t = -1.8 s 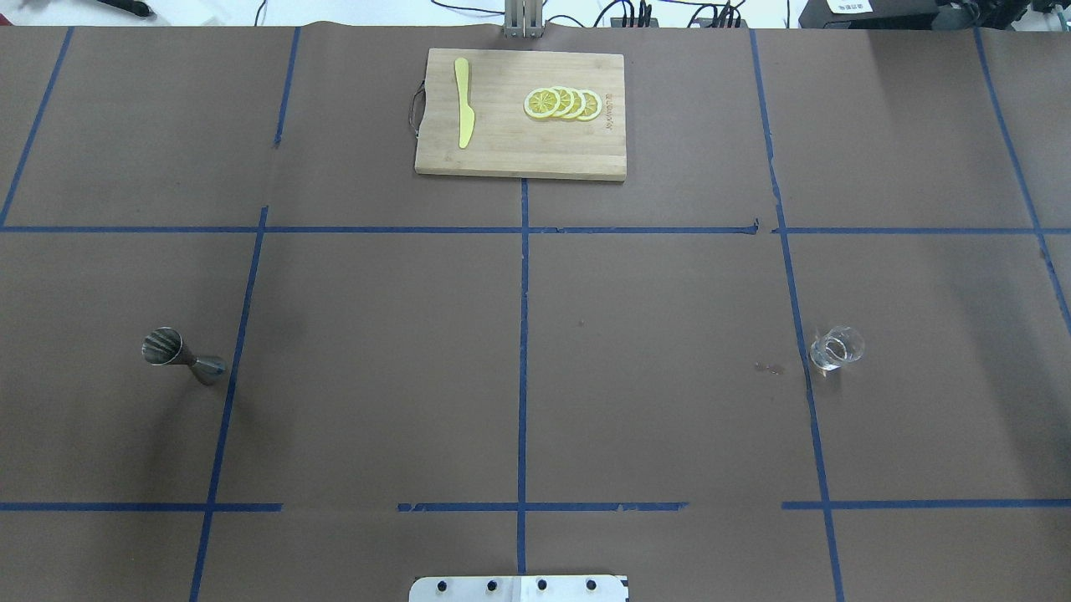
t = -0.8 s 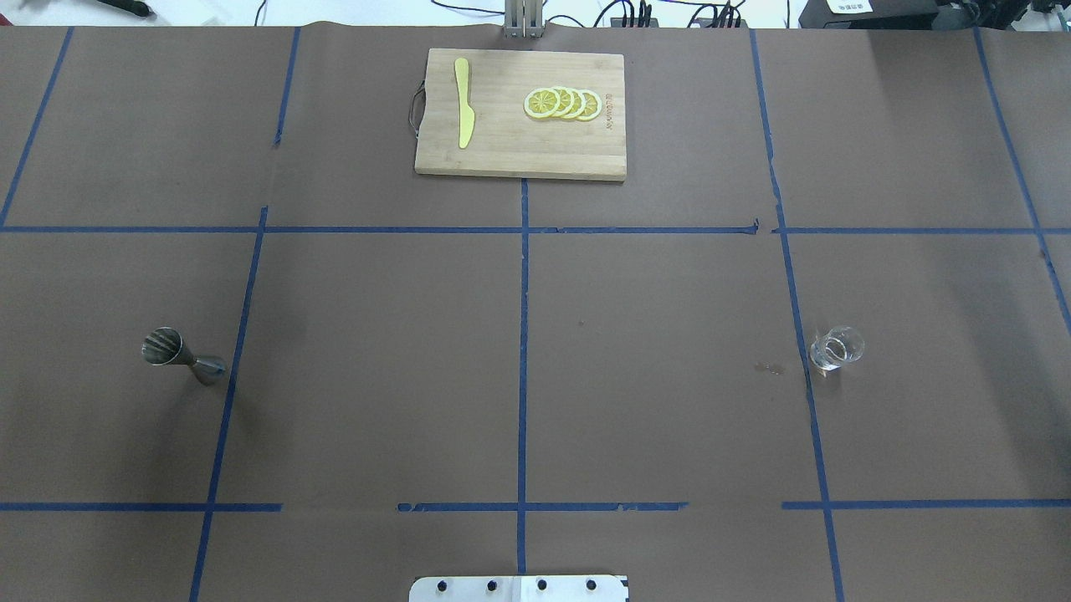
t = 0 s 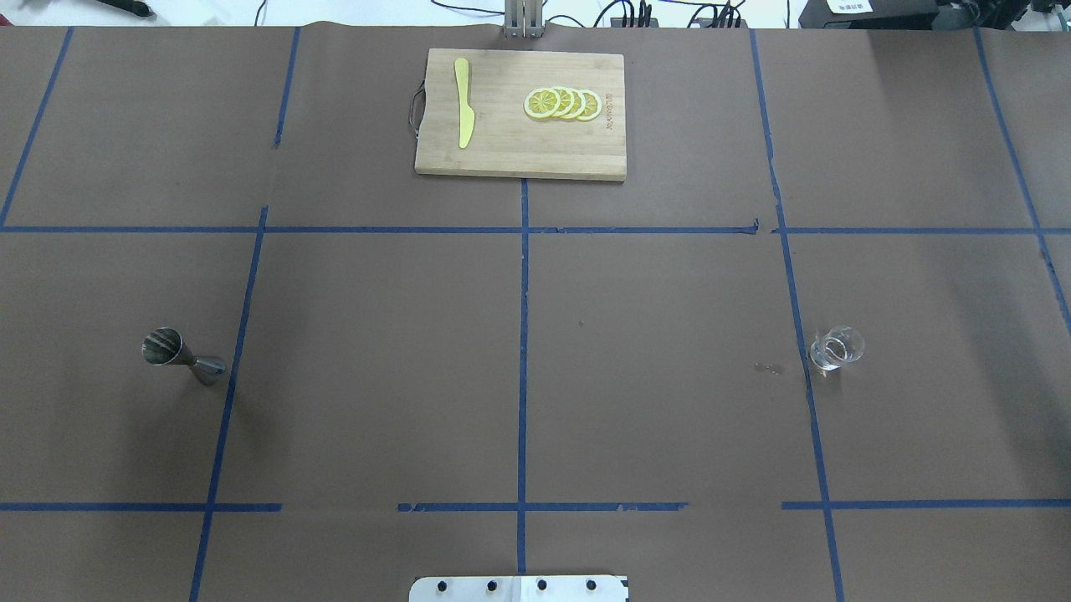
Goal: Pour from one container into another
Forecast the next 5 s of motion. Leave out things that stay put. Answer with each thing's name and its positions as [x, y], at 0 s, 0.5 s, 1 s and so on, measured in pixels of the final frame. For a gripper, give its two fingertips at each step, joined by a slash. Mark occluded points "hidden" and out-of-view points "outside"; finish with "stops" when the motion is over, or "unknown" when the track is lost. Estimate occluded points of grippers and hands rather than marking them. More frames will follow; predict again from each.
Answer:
robot's left gripper: outside outside [13, 164]/[79, 180] [120, 192]/[188, 206] [115, 248]/[185, 251] [126, 283]/[196, 283] [116, 311]/[189, 314] [125, 341]/[196, 346] [129, 355]/[198, 361] [134, 366]/[202, 371] [147, 367]/[211, 369]

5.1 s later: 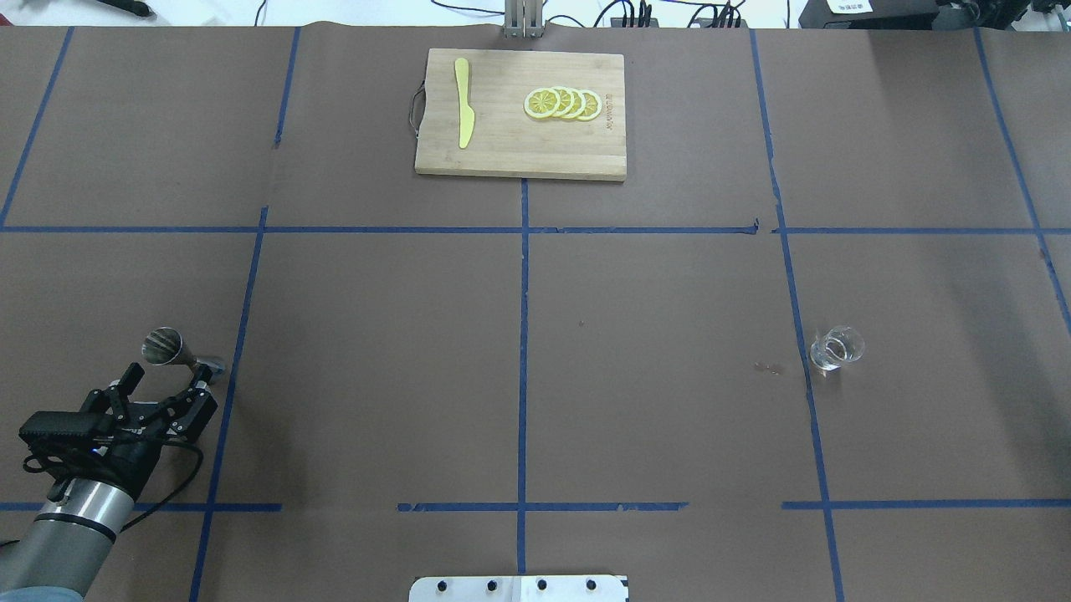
robot's left gripper: [144, 367]/[208, 368] [140, 364]/[204, 366] [157, 366]/[220, 367] [157, 367]/[218, 369] [162, 364]/[217, 367] [165, 364]/[220, 368] [172, 364]/[226, 368] [174, 363]/[224, 367] [181, 361]/[217, 364] stops

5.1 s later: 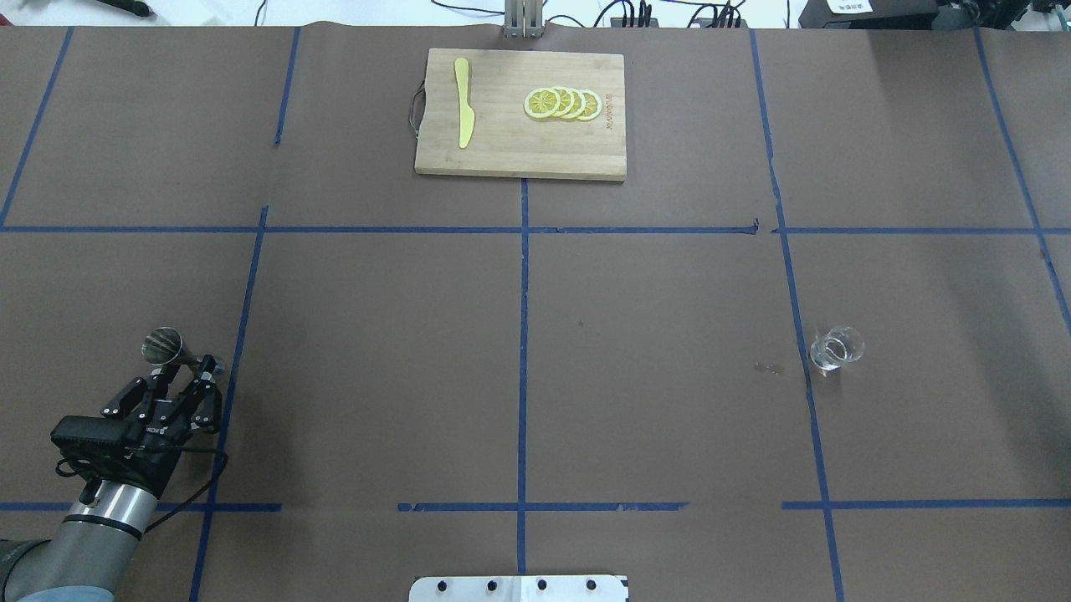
steel jigger: [182, 356] [183, 356] [184, 351] [181, 344] [177, 336] [173, 326] [223, 324] [286, 325] [331, 327] [390, 330] [428, 329]
robot's left gripper: [182, 356]/[214, 359] [190, 355]/[206, 356] [188, 351]/[203, 352] [189, 347]/[204, 348] [184, 338]/[199, 339] [183, 326]/[197, 328] [230, 321]/[245, 326] [295, 317]/[310, 325] [340, 320]/[354, 330] [394, 326]/[407, 338] [433, 323]/[446, 335]
robot's right gripper: outside outside outside outside outside outside outside outside outside [1061, 240]/outside [936, 261]/[994, 251]

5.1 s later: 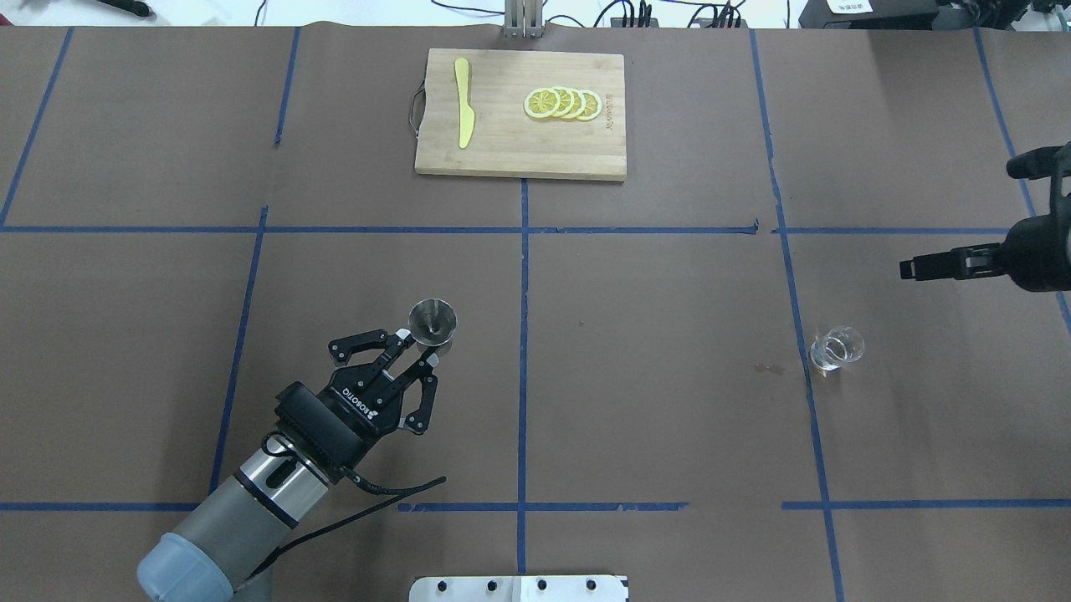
steel jigger: [433, 328] [438, 324] [448, 312] [453, 308] [454, 307] stops
robot's left gripper: [435, 322]/[448, 334] [441, 318]/[454, 330] [450, 302]/[462, 315] [452, 299]/[464, 312] [454, 299]/[466, 311] stops
robot's right gripper: [903, 271]/[962, 264] [823, 313]/[886, 311] [804, 346]/[872, 340] [819, 350]/[885, 350] [821, 352]/[887, 353] [800, 355]/[863, 355] [799, 356]/[859, 356] [800, 354]/[857, 354] [800, 353]/[857, 353] stops

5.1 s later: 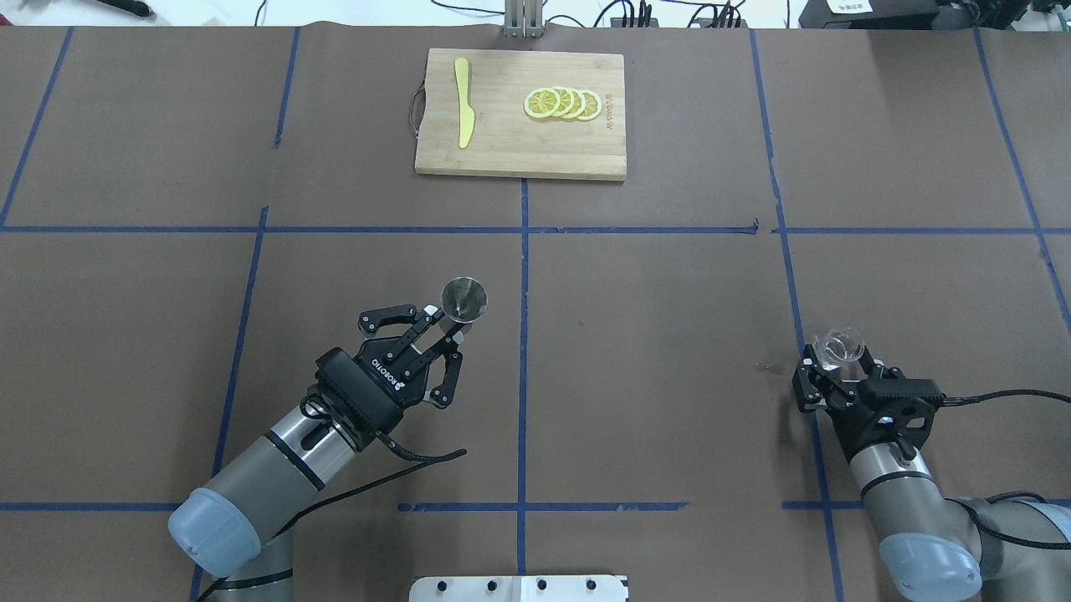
steel jigger: [462, 309] [462, 309] [462, 310] [464, 312] [475, 313] [490, 312] [505, 311] [519, 311] [528, 311] stops
small clear glass cup: [838, 350] [840, 348] [820, 334] [778, 314] [738, 299] [703, 300] [666, 309] [638, 308] [618, 305] [606, 298] [594, 283]
robot's left gripper: [462, 301]/[474, 313] [461, 301]/[473, 314] [461, 301]/[473, 314] [464, 305]/[476, 318] [474, 306]/[486, 318] [489, 305]/[501, 318] [504, 304]/[515, 317] [518, 310]/[528, 323] [535, 315]/[546, 328] stops
robot's right gripper: [807, 347]/[858, 348] [815, 344]/[848, 344] [794, 329]/[828, 329] [750, 310]/[785, 309] [703, 293]/[740, 291] [672, 297]/[710, 292] [631, 312]/[670, 306] [604, 312]/[645, 304] [583, 305]/[626, 296] [580, 296]/[624, 286] [568, 280]/[612, 268]

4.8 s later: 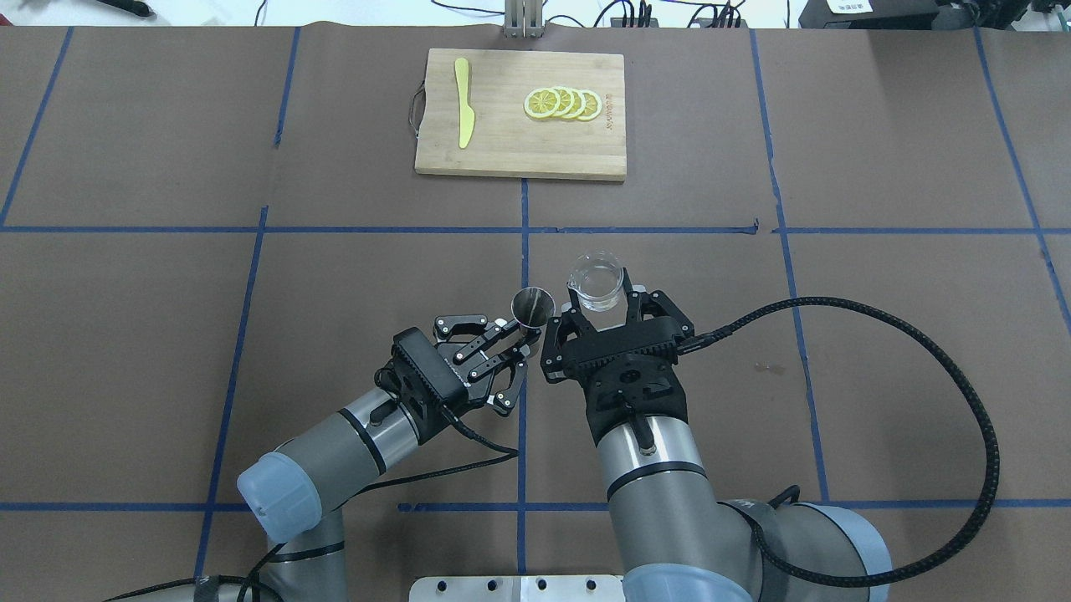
small clear glass cup: [597, 284] [587, 281] [583, 282] [579, 283] [576, 284] [574, 286] [571, 287] [571, 287] [571, 285] stops

